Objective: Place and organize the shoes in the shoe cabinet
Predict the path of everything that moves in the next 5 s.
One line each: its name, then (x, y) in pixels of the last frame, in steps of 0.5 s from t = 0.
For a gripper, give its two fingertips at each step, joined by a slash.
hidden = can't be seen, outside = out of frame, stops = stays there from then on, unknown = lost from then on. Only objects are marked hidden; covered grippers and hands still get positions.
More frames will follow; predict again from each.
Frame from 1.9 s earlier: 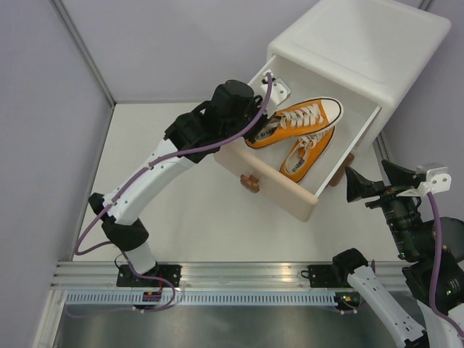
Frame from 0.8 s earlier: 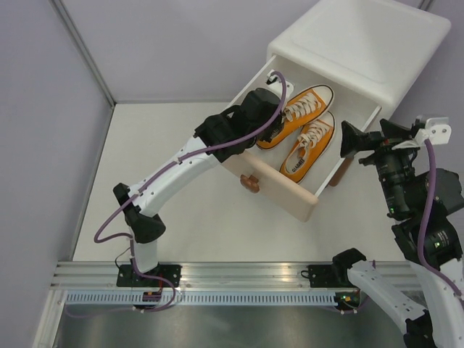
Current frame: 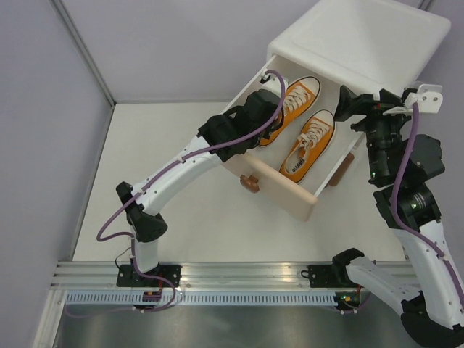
orange sneaker: (290, 110) (285, 119) (282, 123) (280, 125) (279, 125) (280, 128) (277, 126) stops
robot's left gripper: (261, 120)/(261, 120) (257, 128)/(257, 128) (256, 128)/(256, 128) (256, 127)/(259, 128) (265, 130)/(268, 131) (274, 132)/(279, 134) (261, 123)/(280, 131) (262, 115)/(284, 122) (256, 116)/(280, 125) (255, 112)/(280, 122) (267, 96)/(292, 105)
robot's right gripper: (346, 86)/(383, 89) (356, 89)/(394, 93) (352, 90)/(391, 93) (352, 90)/(391, 93) (352, 91)/(391, 94) (352, 92)/(391, 94) (353, 92)/(392, 95) (358, 95)/(397, 97) stops

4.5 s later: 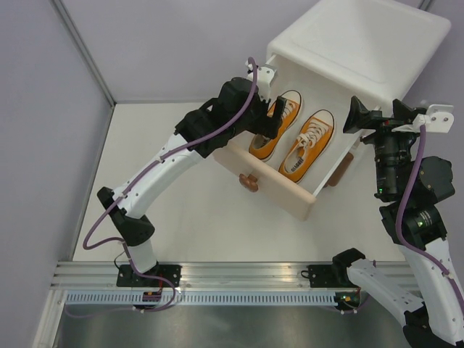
robot's left gripper: (255, 112)/(280, 122) (267, 96)/(292, 105) (279, 106)/(296, 113) (283, 109)/(293, 115) (291, 113)/(293, 114) (296, 114)/(297, 115) (293, 113)/(297, 117) (288, 108)/(305, 125) (275, 91)/(300, 110) (243, 83)/(273, 98) (196, 106)/(227, 118)
robot's right gripper: (356, 96)/(395, 98) (357, 96)/(396, 99) (352, 99)/(391, 101) (350, 100)/(389, 102) (348, 100)/(387, 101) (347, 100)/(386, 101) (346, 101)/(384, 102) (346, 101)/(384, 102) (347, 101)/(386, 101) (345, 103)/(383, 100) (346, 120)/(383, 117)

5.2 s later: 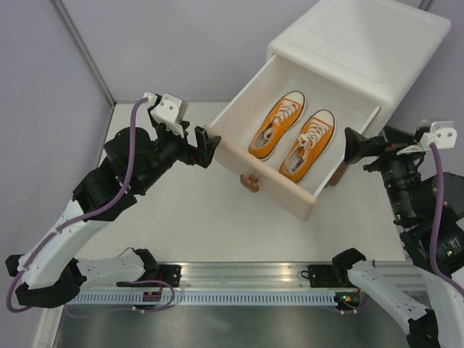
orange sneaker: (277, 125) (277, 125) (277, 125) (281, 118) (286, 116) (299, 110) (312, 100) (321, 91) hidden hidden hidden
orange sneaker: (307, 146) (307, 146) (307, 146) (311, 139) (316, 137) (330, 130) (344, 118) (353, 107) hidden hidden hidden
beige drawer with bear knob: (293, 138) (293, 138) (293, 138) (297, 131) (303, 128) (318, 122) (335, 112) (346, 101) (358, 90) (364, 84) (364, 84)
white shoe cabinet: (355, 84) (355, 84) (355, 84) (358, 81) (361, 80) (365, 81) (367, 81) (364, 81) (367, 81) stops
robot's left gripper: (191, 123)/(220, 136) (222, 161)/(239, 181) (236, 165)/(252, 184) (241, 153)/(260, 170) (245, 147)/(265, 163) (262, 118)/(284, 133) (286, 104)/(309, 118) (305, 96)/(329, 109) (319, 86)/(344, 99) (325, 80)/(352, 93) (321, 90)/(347, 105)
robot's right gripper: (349, 127)/(385, 125) (359, 135)/(396, 133) (359, 138)/(396, 137) (364, 141)/(402, 140) (372, 146)/(409, 145) (374, 145)/(411, 146) (373, 139)/(410, 139) (364, 137)/(400, 135) (350, 140)/(384, 136) (352, 141)/(385, 138) (357, 139)/(390, 146)

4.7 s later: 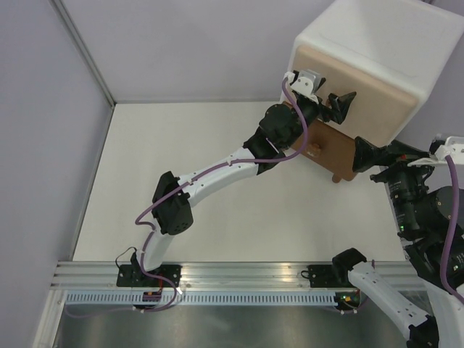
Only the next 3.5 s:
robot's left gripper: (325, 78)/(353, 91) (311, 107)/(335, 123) (282, 113)/(307, 128) (231, 149)/(256, 163) (200, 159)/(227, 168) (154, 160)/(184, 163) (126, 167)/(156, 167) (116, 174)/(145, 171)
robot's right gripper: (359, 136)/(393, 139) (353, 145)/(381, 152) (351, 136)/(374, 144) (350, 135)/(372, 145) (349, 136)/(378, 146) (388, 162)/(422, 174) (411, 196)/(446, 211) (406, 197)/(440, 211)

